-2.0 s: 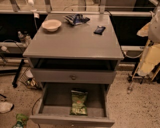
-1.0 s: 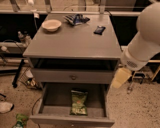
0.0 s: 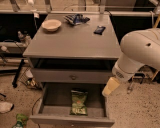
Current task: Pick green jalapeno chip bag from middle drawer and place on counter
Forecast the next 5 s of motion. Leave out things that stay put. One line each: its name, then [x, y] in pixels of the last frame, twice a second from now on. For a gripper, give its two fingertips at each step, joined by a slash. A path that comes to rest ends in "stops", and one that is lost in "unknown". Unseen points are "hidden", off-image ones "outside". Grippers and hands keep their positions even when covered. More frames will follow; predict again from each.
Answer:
robot gripper with yellow fingers: [104, 95]/[114, 76] [93, 102]/[103, 84] [87, 105]/[96, 89] [83, 105]/[92, 91] [77, 104]/[87, 91] [72, 103]/[83, 92] [68, 102]/[80, 92] [68, 101]/[79, 92] [68, 101]/[78, 91] [69, 100]/[78, 92] [73, 101]/[78, 95]

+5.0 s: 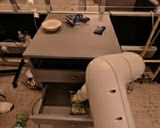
green jalapeno chip bag: [78, 104] [80, 104] [87, 103] [89, 100] [92, 98] [98, 91] [106, 80] [112, 75] [114, 72] [115, 66] [117, 49]
robot gripper with yellow fingers: [73, 101]/[78, 95] [78, 99]/[80, 96] [84, 97]/[86, 95] [85, 95]/[87, 93] [87, 94]/[89, 91] [94, 87]/[96, 84] [102, 78]/[104, 74] [109, 72]/[110, 69] [110, 70]/[112, 67] [111, 64]/[113, 60] [112, 47]/[114, 44]

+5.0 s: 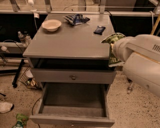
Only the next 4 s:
green jalapeno chip bag: [117, 49] [113, 38] [110, 30] [102, 34] [98, 36] [96, 38] stops
robot gripper with yellow fingers: [112, 47]/[114, 44] [107, 35]/[109, 32] [104, 26]/[106, 23] [97, 30]/[99, 26] [91, 34]/[94, 30] [88, 37]/[91, 32] [87, 38]/[93, 29] [85, 37]/[95, 25] [83, 35]/[96, 21]

